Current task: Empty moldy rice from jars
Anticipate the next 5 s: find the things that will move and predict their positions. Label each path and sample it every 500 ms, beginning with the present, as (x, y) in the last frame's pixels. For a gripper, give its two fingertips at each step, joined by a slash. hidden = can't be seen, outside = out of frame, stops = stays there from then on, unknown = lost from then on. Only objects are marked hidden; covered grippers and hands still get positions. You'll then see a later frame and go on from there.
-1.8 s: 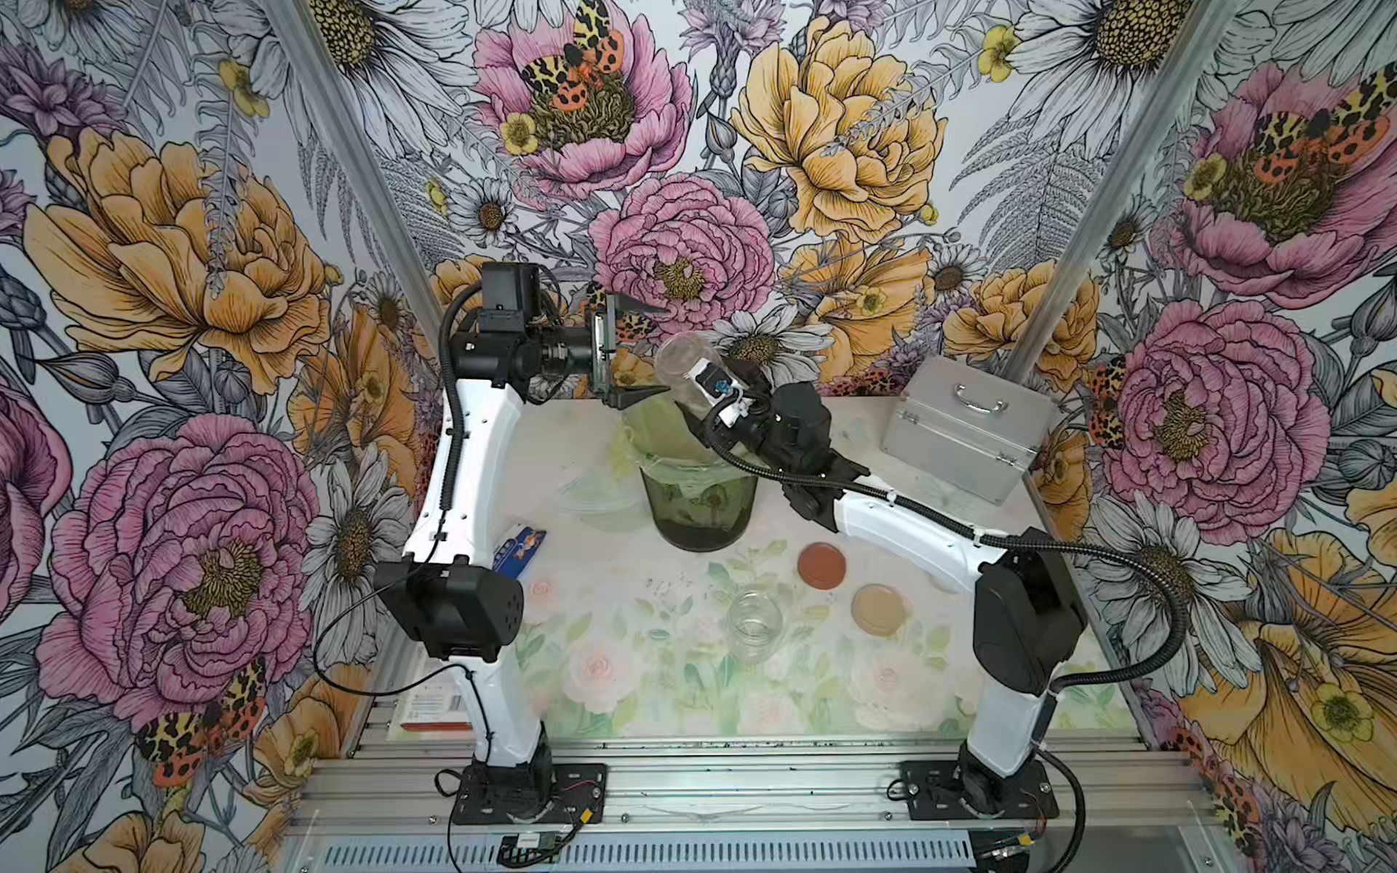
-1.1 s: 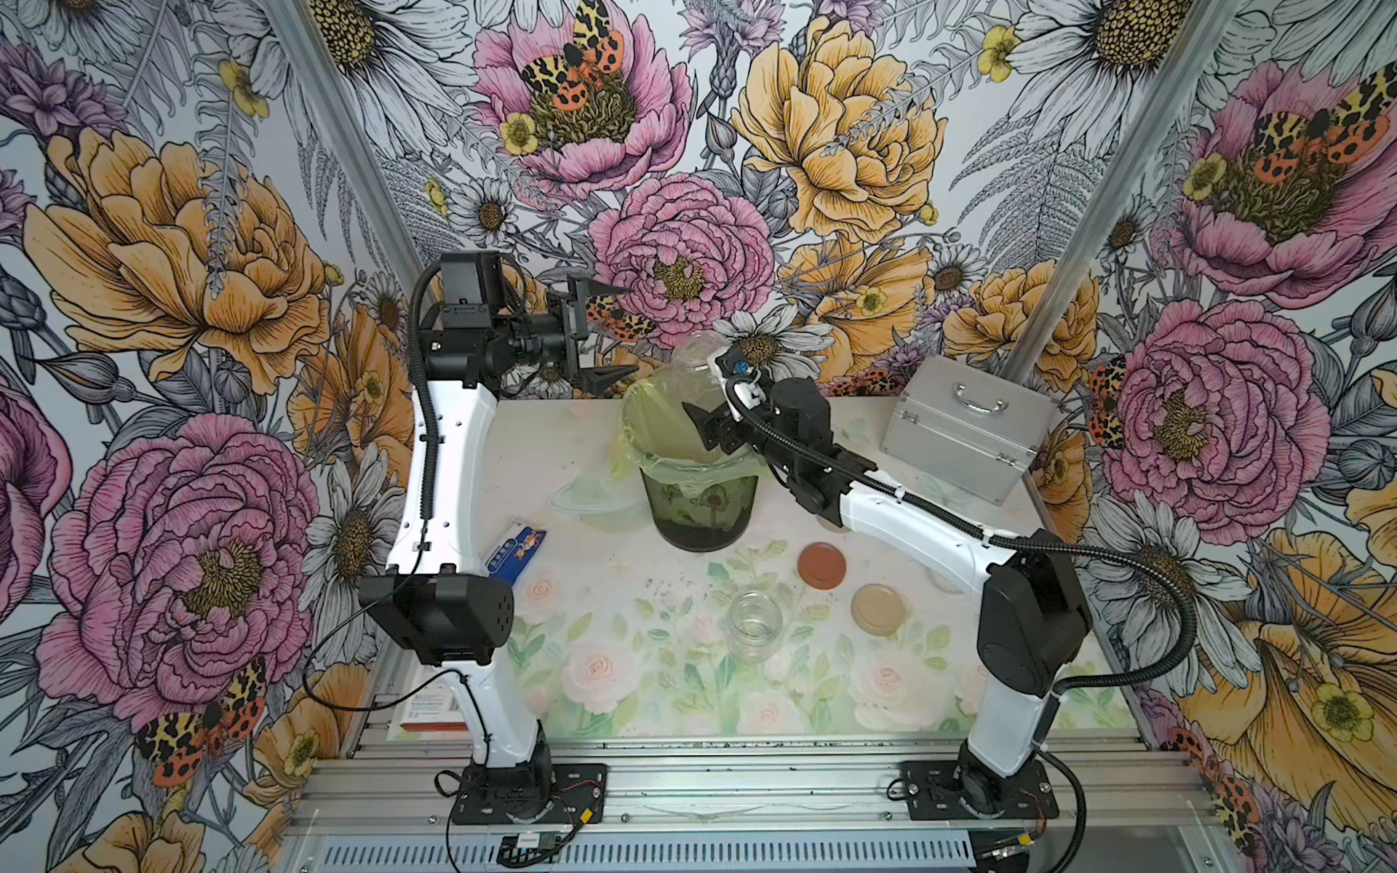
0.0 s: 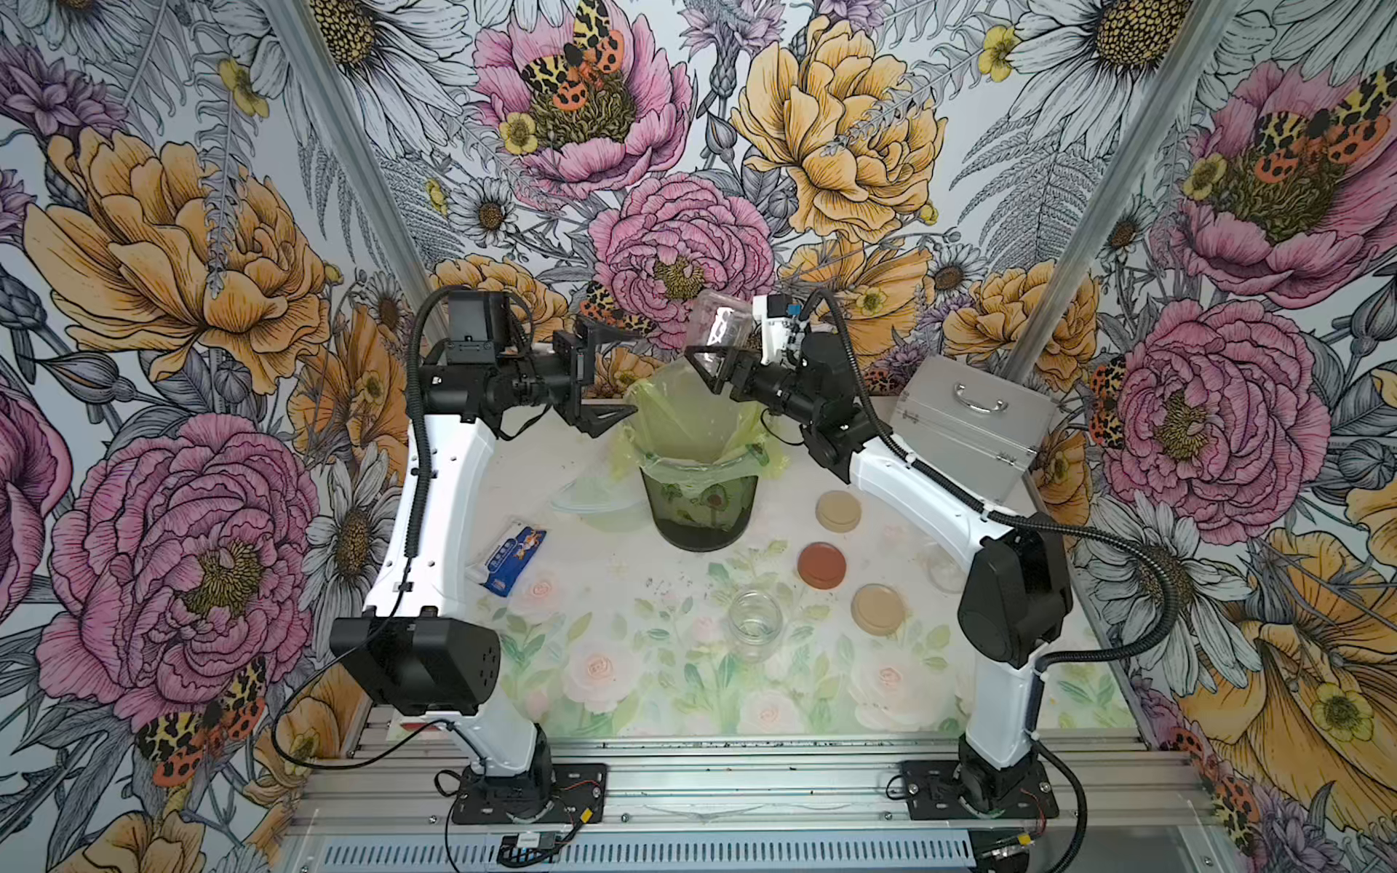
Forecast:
clear glass jar: (718, 336) (709, 336) (703, 354) (709, 361) (710, 374) (707, 370) (715, 351) (705, 382) stops
robot's left gripper: (636, 406)/(639, 337) (635, 417)/(640, 349) (627, 412)/(639, 349) (622, 391)/(654, 349) (634, 394)/(664, 351) (657, 404)/(670, 343) (634, 385)/(663, 347) (668, 383)/(711, 370) (685, 388)/(728, 381) (696, 389)/(735, 381) (698, 391)/(734, 373)
robot's right gripper: (687, 349)/(714, 352) (680, 351)/(704, 355) (680, 378)/(713, 368) (687, 391)/(721, 380) (695, 400)/(732, 381) (693, 411)/(732, 377) (694, 386)/(732, 362) (681, 416)/(717, 398) (680, 423)/(715, 405) stops

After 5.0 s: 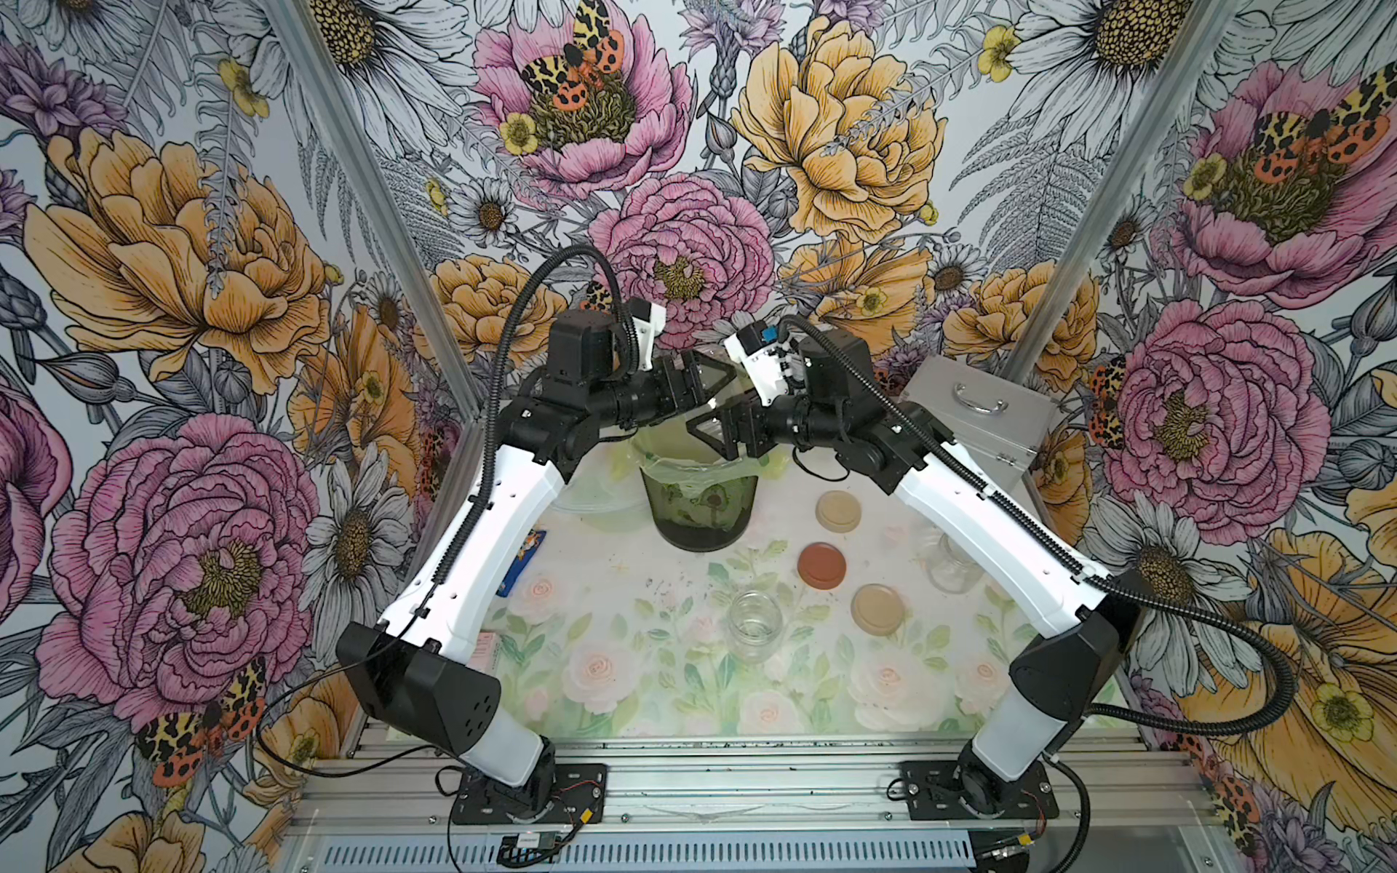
clear glass jar: (707, 386) (685, 395) (607, 402) (572, 452) (602, 488) (621, 493) (625, 491) (630, 489) stops
robot's left gripper: (698, 391)/(734, 373) (673, 406)/(707, 376) (601, 416)/(604, 368) (596, 465)/(570, 417) (621, 501)/(587, 454) (640, 507)/(609, 459) (643, 500)/(611, 453) (645, 500)/(613, 453) stops
robot's right gripper: (688, 425)/(725, 406) (693, 412)/(736, 383) (703, 409)/(746, 378) (682, 442)/(730, 413) (652, 480)/(698, 460) (638, 485)/(673, 471) (649, 480)/(668, 472) (642, 483)/(675, 468) (648, 477)/(670, 467) stops

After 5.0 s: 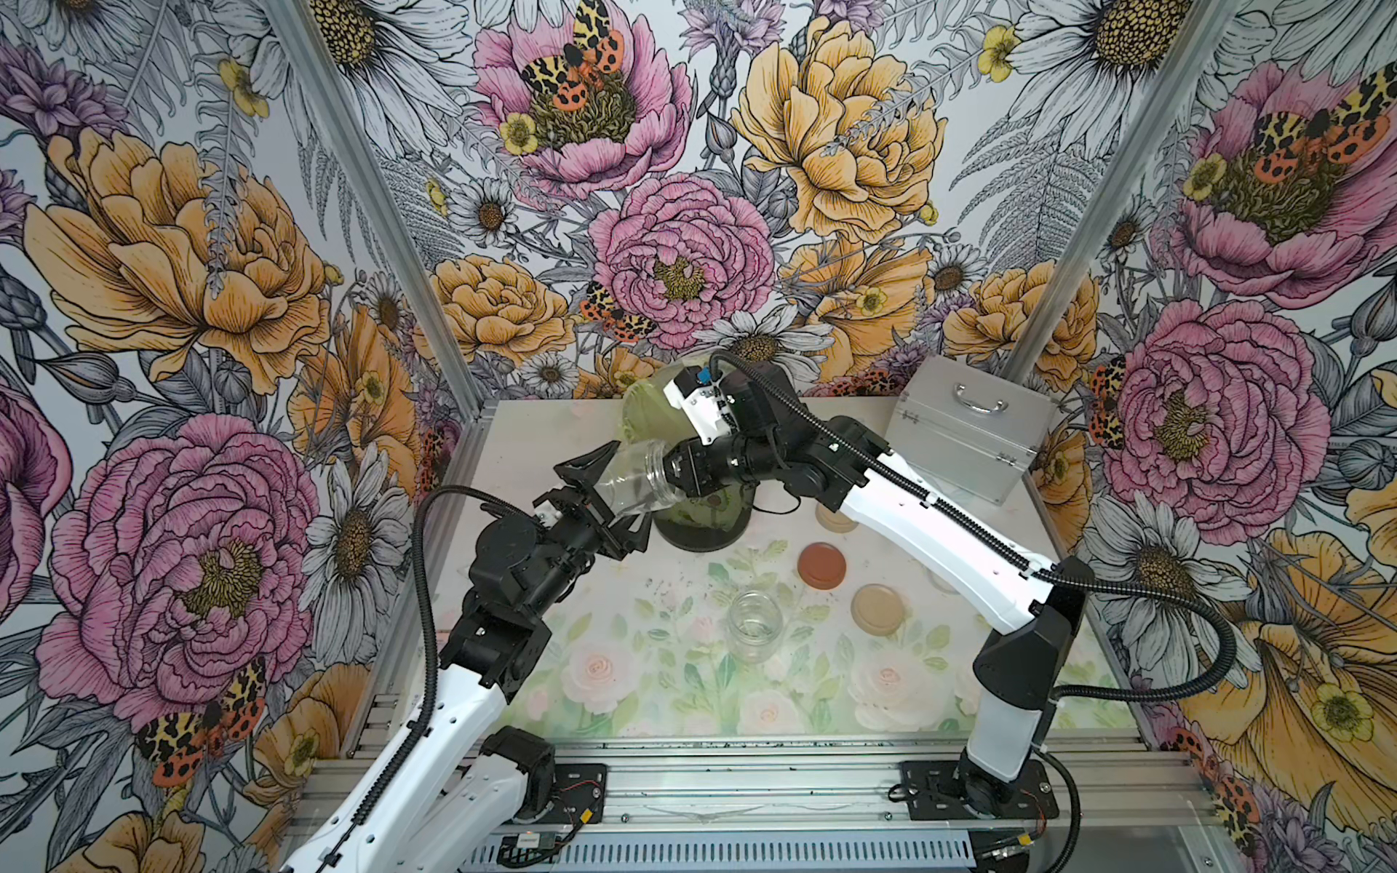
clear glass jar: (635, 480) (640, 478) (725, 449) (819, 481) (844, 564) (839, 603) (833, 618) stops
robot's left gripper: (654, 494)/(618, 443) (645, 492)/(610, 439) (628, 492)/(613, 436) (619, 503)/(635, 455) (616, 531)/(656, 499) (605, 552)/(651, 525) (597, 557)/(643, 529) (594, 560)/(640, 533) (592, 559)/(639, 532) (552, 536)/(608, 519) (516, 534)/(573, 522)
robot's right gripper: (654, 472)/(660, 470) (662, 469)/(668, 467) (743, 437)/(749, 436) (852, 480)/(859, 481) (887, 572)/(895, 573) (881, 603)/(889, 603) (863, 617)/(871, 615) (855, 607)/(871, 602) (843, 586)/(877, 579) (875, 539)/(938, 537) (924, 537)/(982, 548)

